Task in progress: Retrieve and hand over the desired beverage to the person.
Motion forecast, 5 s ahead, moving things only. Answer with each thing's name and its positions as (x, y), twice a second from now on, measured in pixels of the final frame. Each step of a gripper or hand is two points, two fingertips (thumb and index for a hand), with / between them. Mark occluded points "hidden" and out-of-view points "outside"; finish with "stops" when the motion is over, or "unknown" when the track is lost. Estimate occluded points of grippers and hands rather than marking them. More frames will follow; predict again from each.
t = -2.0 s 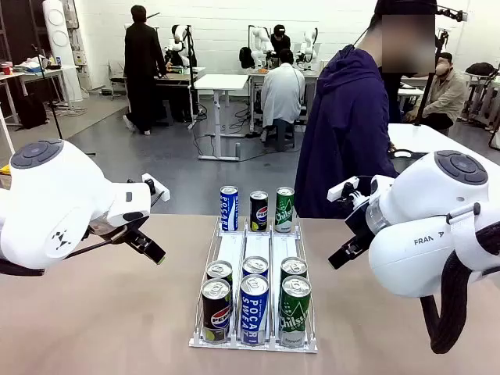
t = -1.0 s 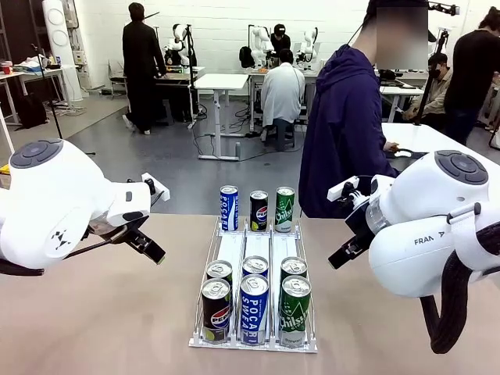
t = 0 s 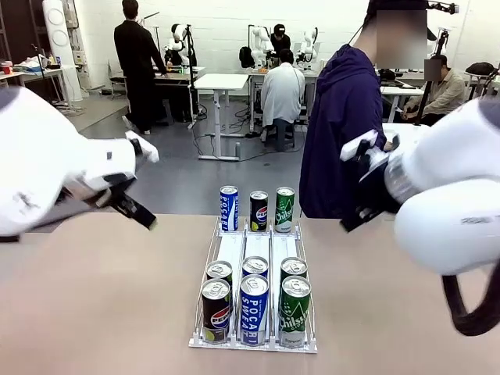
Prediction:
black serving tray: hidden (427, 169) (427, 169) (427, 169) (423, 157) (410, 153) (378, 154) (338, 154) (295, 148) (273, 149) (263, 150)
hand on the left: (397, 148)/(395, 151) (399, 148)/(396, 151) (400, 148)/(396, 151) (401, 148)/(397, 152) (396, 135)/(396, 142) (401, 133)/(401, 140) (393, 139)/(394, 146) (374, 144)/(377, 152) (348, 137)/(345, 149) (252, 131)/(248, 144) (211, 128)/(206, 143)
hand on the right: outside (448, 184)/(444, 190) (447, 183)/(443, 189) (446, 183)/(442, 189) (436, 169)/(430, 175) (402, 158)/(398, 166) (349, 152)/(345, 161) (292, 145)/(287, 155) (237, 141)/(235, 151) (306, 134)/(300, 151) (334, 129)/(327, 150)
robot's left gripper: (152, 226)/(125, 208) (126, 171)/(96, 151) (123, 172)/(94, 155) (30, 139)/(18, 141) outside stops
robot's right gripper: (373, 206)/(344, 226) (415, 159)/(379, 182) (415, 162)/(383, 179) outside outside stops

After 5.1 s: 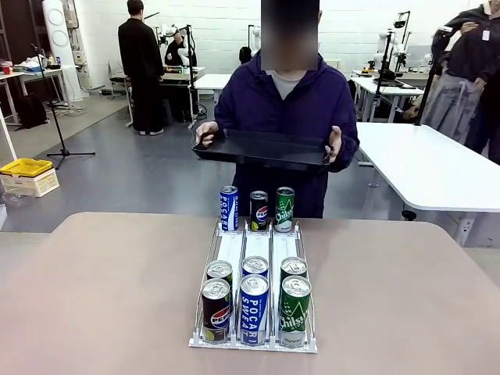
black serving tray: (262, 151) (253, 154) (247, 157) (248, 158) (255, 149) (258, 153) stops
green Chilsung Cider can: (284, 209) (284, 209) (284, 209) (284, 209) (284, 209) (284, 209) (285, 206) (285, 199) (286, 192) (289, 166) (291, 133)
hand on the left: (209, 128)/(205, 144) (193, 131)/(190, 148) (187, 137)/(184, 154) (187, 138)/(184, 155) (198, 134)/(195, 147) (204, 139)/(200, 150) (207, 142)/(203, 153) stops
hand on the right: (334, 128)/(327, 150) (323, 126)/(318, 152) (316, 127)/(313, 155) (315, 130)/(312, 157) (316, 137)/(315, 154) (321, 143)/(327, 158) (318, 149)/(330, 163) (303, 156)/(318, 169) (289, 162)/(306, 175) (283, 140)/(302, 156) (284, 105)/(305, 121)

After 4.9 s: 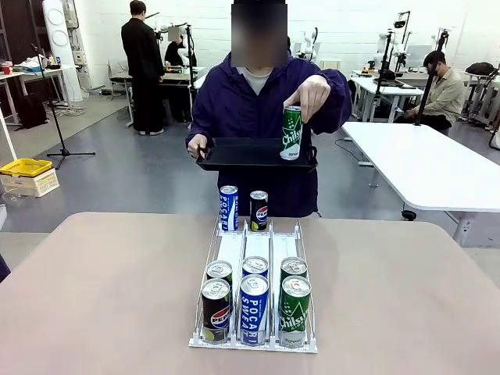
green Chilsung Cider can: (291, 133) (291, 134) (286, 166) (285, 204) (284, 209) stops
hand on the right: (284, 105)/(305, 120) (284, 106)/(304, 123) (280, 141)/(298, 156) (280, 180)/(295, 196) (285, 180)/(298, 196) (310, 150)/(312, 168) (310, 148)/(312, 166) (311, 146)/(312, 163) (317, 145)/(316, 162) stops
robot's right gripper: outside outside outside outside outside outside outside/(484, 183) (401, 237)/(352, 237) (375, 233)/(326, 228) (375, 236)/(326, 231) (364, 244)/(315, 240)

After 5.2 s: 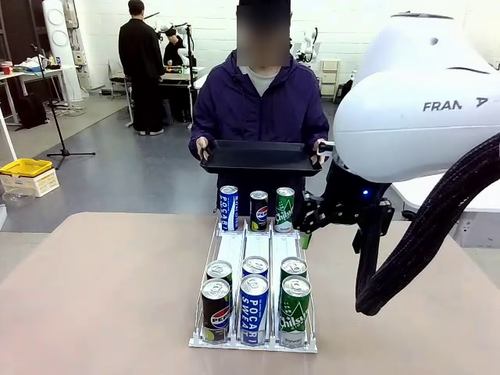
black serving tray: (261, 159) (260, 158) (259, 158) (258, 159) (258, 159) (258, 159) (258, 158) (261, 155) (263, 151) (263, 149) (256, 175)
green Chilsung Cider can: (295, 311) (295, 311) (295, 311) (295, 311) (295, 311) (296, 311) (296, 311) (300, 241) (304, 168) (302, 152) (299, 150)
green Chilsung Cider can: (292, 291) (292, 291) (292, 291) (292, 291) (292, 291) (292, 291) (292, 291) (293, 301) (294, 311) stops
hand on the left: (205, 145)/(205, 158) (204, 145)/(204, 157) (204, 145)/(203, 158) (203, 145)/(202, 158) (203, 145)/(202, 158) (203, 145)/(202, 158) (204, 144)/(202, 157) (208, 141)/(205, 154) (211, 138)/(207, 150) (209, 134)/(205, 148) (192, 153)/(189, 172)
hand on the right: (317, 144)/(316, 162) outside outside outside outside outside outside outside outside (329, 134)/(322, 153) (331, 154)/(327, 179)
robot's right gripper: (354, 251)/(305, 247) (330, 274)/(282, 269) (325, 285)/(278, 280) (323, 295)/(276, 291) (320, 298)/(281, 294) (305, 301)/(296, 300) (312, 302)/(289, 300) (323, 257)/(289, 255) (333, 146)/(296, 139) (322, 135)/(292, 130) (317, 132)/(287, 127)

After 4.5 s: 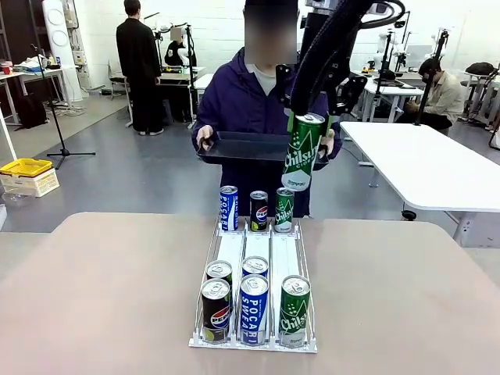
black serving tray: (263, 149) (256, 175) (252, 191) stops
green Chilsung Cider can: (302, 152) (299, 150) (297, 148) (297, 148) (297, 148) (291, 149) (278, 153) (270, 161) (269, 168) (275, 167) (276, 168)
hand on the left: (209, 134)/(205, 148) (192, 153)/(189, 172) (181, 165)/(178, 187) (180, 167)/(177, 189) (178, 169)/(176, 191) (179, 169)/(177, 191) (180, 168)/(178, 190) stops
hand on the right: (329, 134)/(322, 153) (331, 154)/(327, 179) (332, 165)/(330, 195) (332, 163)/(329, 194) (330, 163)/(328, 194) (333, 162)/(330, 194) stops
robot's right gripper: (322, 135)/(292, 130) (317, 132)/(287, 127) (317, 132)/(287, 127) (316, 132)/(286, 127) (316, 132)/(286, 127) (315, 134)/(285, 129) (293, 134)/(267, 132) (280, 148)/(257, 147) (283, 152)/(260, 151) (289, 152)/(266, 152) (296, 152)/(262, 152)

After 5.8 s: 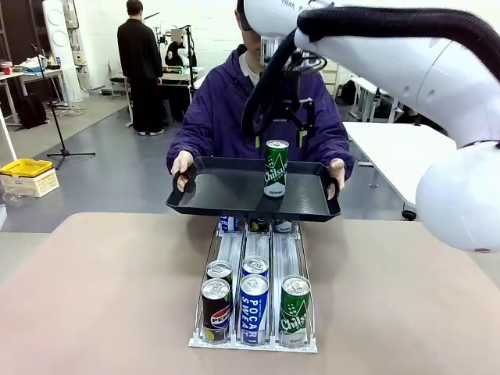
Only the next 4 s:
black serving tray: (254, 190) (256, 167) (262, 151) (259, 157) (258, 164) stops
green Chilsung Cider can: (276, 168) (277, 147) (280, 133) (274, 141) (273, 149) stops
hand on the left: (184, 166)/(181, 187) (190, 147)/(187, 166) (204, 135)/(202, 150) (206, 142)/(204, 156) (209, 151)/(205, 164) (211, 153)/(205, 165) stops
hand on the right: (335, 164)/(331, 194) (330, 151)/(328, 171) (322, 138)/(329, 157) (313, 150)/(318, 164) (310, 157)/(316, 168) (310, 155)/(316, 165) (310, 152)/(316, 160) (303, 154)/(309, 161) (266, 176)/(277, 188)
robot's right gripper: (298, 147)/(260, 147) (336, 80)/(293, 79) (398, 83)/(356, 78) (436, 162)/(391, 158) (443, 167)/(397, 162) (442, 167)/(397, 162) (442, 167)/(397, 162) (451, 167)/(408, 163) outside

